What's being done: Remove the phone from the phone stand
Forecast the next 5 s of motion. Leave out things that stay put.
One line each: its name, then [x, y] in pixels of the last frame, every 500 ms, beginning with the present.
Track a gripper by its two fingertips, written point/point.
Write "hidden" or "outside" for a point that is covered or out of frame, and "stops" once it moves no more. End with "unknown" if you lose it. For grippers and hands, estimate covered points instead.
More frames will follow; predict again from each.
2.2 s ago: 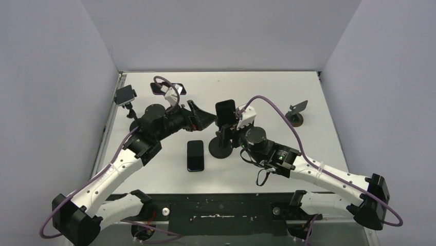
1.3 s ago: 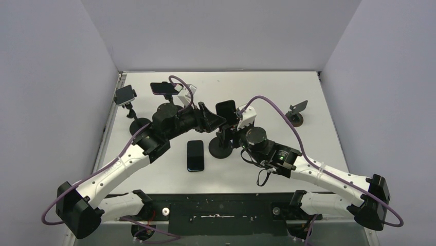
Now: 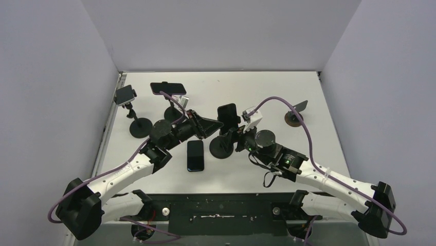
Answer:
black phone: [229, 120] [229, 120] [229, 120] [229, 121] [229, 121] [229, 122] [227, 123] [220, 127] [215, 130] [211, 130] [209, 130]
robot's left gripper: [221, 122]/[223, 123] [222, 122]/[223, 123] [221, 123]/[221, 124] [220, 124]/[221, 124] [220, 124]/[221, 124] [220, 126]/[222, 127] [211, 121]/[217, 125] [201, 115]/[210, 116] [190, 121]/[198, 123] [197, 124]/[203, 125] [202, 126]/[204, 128]
robot's right gripper: [220, 135]/[233, 129] [221, 135]/[232, 129] [221, 135]/[231, 130] [222, 136]/[232, 131] [222, 137]/[231, 131] [220, 140]/[229, 134] [223, 140]/[231, 133] [213, 147]/[225, 137] [208, 145]/[222, 136] [202, 147]/[216, 137] [201, 146]/[215, 137]

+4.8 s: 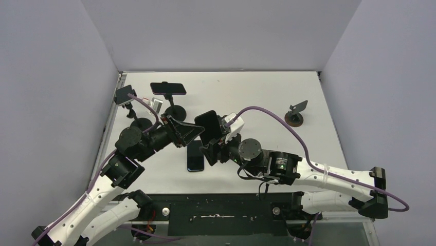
black phone: [210, 129] [208, 130] [206, 132] [201, 140] [195, 154] [195, 161] stops
black clamp stand with side knob: [222, 139] [222, 139] [222, 139] [222, 139] [222, 139] [222, 139] [222, 139] [223, 137] [242, 122] [259, 103] [267, 97]
robot's left gripper: [201, 126]/[204, 127] [203, 127]/[204, 128] [203, 129]/[204, 129] [196, 135]/[197, 135] [191, 149]/[191, 150] [192, 156]/[192, 156] stops
robot's right gripper: [202, 146]/[215, 137] [200, 148]/[214, 138] [199, 150]/[214, 139] [213, 141]/[231, 129] [244, 111]/[256, 110] [234, 113]/[242, 112] [234, 115]/[237, 114] [239, 112]/[240, 112] [257, 97]/[258, 97] [276, 78]/[277, 78] [286, 72]/[287, 72]

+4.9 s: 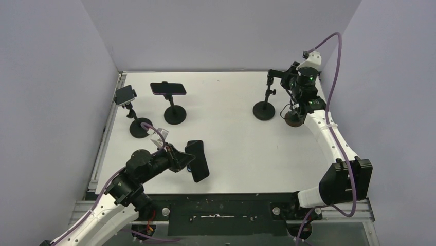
black phone: [198, 161] [200, 160] [201, 160] [206, 160] [211, 159] [211, 158] [211, 159] [217, 154] [223, 156] [218, 160] [214, 156]
robot's left gripper: [194, 156]/[195, 156] [196, 154]/[197, 155] [196, 154]/[197, 154] [204, 154]/[204, 155] [208, 151]/[208, 152] [207, 151]/[207, 152] [206, 152]/[206, 152] [197, 144]/[202, 152] [174, 144]/[189, 148] stops
robot's right gripper: [286, 72]/[287, 72] [286, 73]/[287, 73] [281, 66]/[296, 71] [253, 97]/[265, 93] [221, 155]/[222, 148] [210, 158]/[209, 155] [210, 158]/[210, 157] [215, 153]/[215, 153] [222, 155]/[223, 155] [216, 156]/[217, 157] [212, 152]/[213, 152]

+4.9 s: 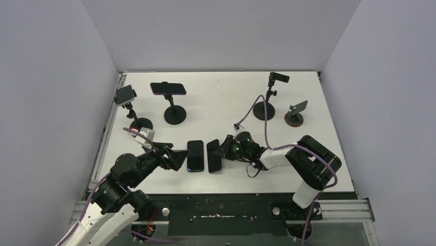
robot's left gripper: [174, 144]/[189, 150] [174, 144]/[189, 150] [174, 144]/[189, 150] [171, 143]/[187, 147] [146, 112]/[167, 105] [150, 113]/[169, 101] [154, 107]/[163, 94] [155, 99]/[160, 90] [156, 93]/[159, 88] [157, 89]/[158, 86] [158, 87]/[159, 84]
robot's right gripper: [213, 152]/[214, 153] [211, 150]/[213, 151] [211, 149]/[218, 152] [223, 152]/[231, 155] [222, 141]/[234, 140] [229, 144]/[241, 142] [233, 143]/[244, 140] [236, 142]/[247, 140] [237, 143]/[248, 141] stops

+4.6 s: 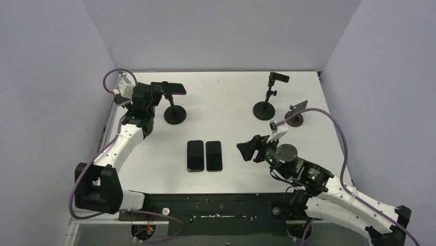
purple-edged phone: [168, 88] [170, 88] [171, 87] [180, 84] [206, 81] [231, 92] [238, 103] stops
black round-base phone stand: [173, 107] [173, 106] [174, 106] [182, 103] [209, 99] [231, 109] [234, 119] [235, 122] stops
robot's left gripper: [157, 88]/[158, 86] [158, 87]/[160, 84] [163, 84]/[163, 84] [171, 82]/[171, 82] [196, 72]/[196, 71] [227, 82]/[227, 81] [235, 95]/[236, 95] [236, 96]/[237, 96] [235, 96]/[236, 94] [232, 97]/[235, 93] [207, 86]/[211, 82]
robot's right gripper: [238, 144]/[249, 142] [239, 144]/[250, 142] [240, 145]/[251, 143] [243, 141]/[254, 139] [252, 138]/[265, 135] [250, 136]/[266, 129] [252, 137]/[268, 130] [251, 139]/[267, 133] [245, 138]/[263, 133] [241, 136]/[259, 131] [238, 133]/[257, 128]

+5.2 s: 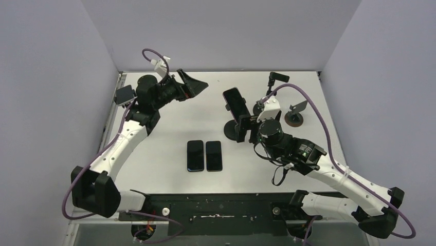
robot's left gripper: [196, 87]/[207, 84] [181, 111]/[192, 107] [184, 113]/[196, 107] [187, 116]/[199, 112] [191, 117]/[201, 114] [193, 116]/[203, 114] [199, 116]/[209, 114] [219, 110]/[228, 108] [224, 106]/[232, 105] [230, 106]/[235, 105] [233, 105]/[235, 105]
robot's right gripper: [238, 126]/[259, 122] [243, 113]/[262, 109] [233, 113]/[251, 106] [232, 116]/[250, 107] [231, 117]/[248, 108] [231, 115]/[247, 107] [232, 115]/[245, 108] [234, 113]/[248, 108] stops

